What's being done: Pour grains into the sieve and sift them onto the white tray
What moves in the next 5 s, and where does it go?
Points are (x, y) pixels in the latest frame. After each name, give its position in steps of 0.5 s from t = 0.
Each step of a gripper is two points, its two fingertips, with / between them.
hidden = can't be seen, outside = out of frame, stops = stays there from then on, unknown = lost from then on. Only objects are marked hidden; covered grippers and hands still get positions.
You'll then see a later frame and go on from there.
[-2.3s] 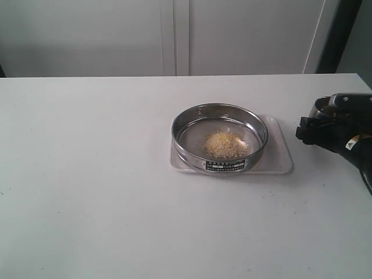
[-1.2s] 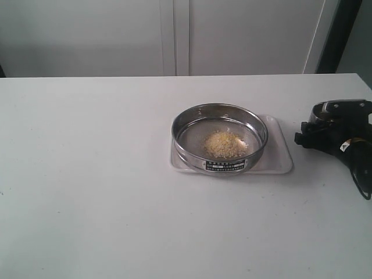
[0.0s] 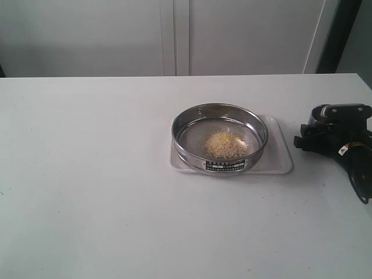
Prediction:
robot's right gripper: (304, 129)/(338, 129) (301, 129)/(341, 128) (301, 122)/(344, 122) (306, 100)/(351, 99) (312, 77)/(360, 76) (326, 57)/(358, 58) (346, 74)/(346, 74) (355, 83)/(355, 83) (371, 83)/(371, 83) outside outside

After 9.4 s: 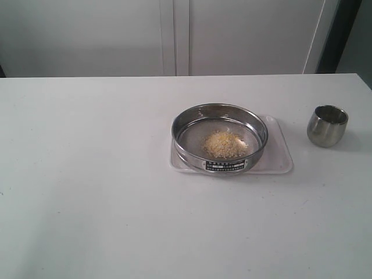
robot's left gripper: outside outside outside outside (40, 103)/(42, 103) (102, 103)/(104, 102) (140, 103)/(142, 103) (165, 103)/(167, 103) (165, 116)/(184, 113) (169, 129)/(187, 126) (171, 134)/(189, 131)

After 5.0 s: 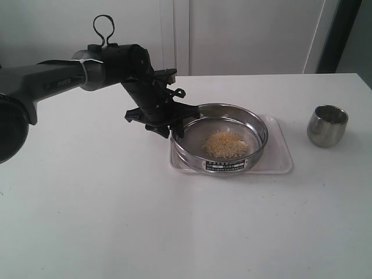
round metal sieve: (220, 139) (221, 129) (223, 120) (222, 115) (226, 119) (223, 123) (213, 121) (212, 112) (218, 113) (227, 121) (225, 115)
yellow and white grains: (225, 145) (225, 139) (226, 134) (225, 131) (226, 133) (221, 135) (214, 134) (216, 131) (219, 131) (224, 131) (222, 129)
robot's left gripper: (171, 134)/(189, 131) (178, 136)/(183, 135) (182, 129)/(186, 128) (186, 112)/(190, 111) (190, 110)/(194, 110) (185, 113)/(189, 113) (175, 101)/(180, 100) (179, 103)/(184, 102) (171, 115)/(176, 115) (177, 112)/(181, 111) (189, 108)/(194, 108)

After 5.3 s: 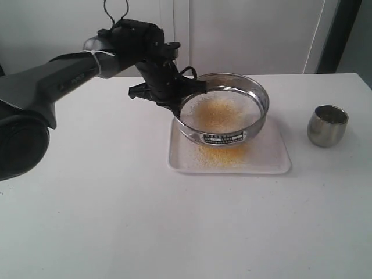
round metal sieve: (223, 110) (223, 113) (228, 112) (224, 114) (228, 116) (231, 124) (226, 113) (220, 103) (223, 109) (228, 123) (223, 115)
yellow and white grains: (220, 128) (220, 129) (221, 125) (218, 125) (219, 126) (220, 130) (217, 125) (215, 121) (217, 124) (219, 130) (216, 126)
robot's left gripper: (185, 108)/(190, 107) (182, 119)/(187, 118) (179, 105)/(184, 105) (188, 103)/(193, 102) (171, 107)/(176, 107) (179, 101)/(184, 100) (183, 97)/(188, 96) (183, 106)/(188, 107) (181, 95)/(186, 95) (186, 87)/(191, 87) (183, 90)/(188, 90)

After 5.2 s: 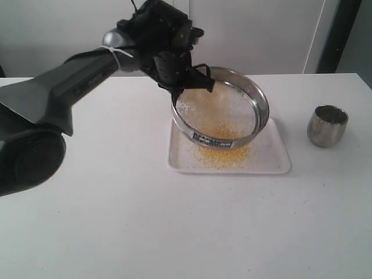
round metal sieve: (220, 108) (230, 85) (230, 116) (222, 113) (231, 119) (232, 126) (231, 131) (227, 127) (224, 126) (222, 120) (223, 107)
yellow and white grains: (214, 121) (217, 114) (217, 126) (215, 124) (220, 127) (224, 131) (226, 133) (222, 130) (220, 130) (219, 125) (220, 119)
robot's left gripper: (177, 88)/(182, 88) (189, 80)/(194, 80) (187, 91)/(192, 92) (189, 98)/(194, 99) (185, 107)/(190, 107) (176, 98)/(181, 98) (184, 108)/(188, 109) (185, 109)/(190, 109) (179, 111)/(184, 111) (177, 103)/(182, 103) (176, 90)/(181, 90)

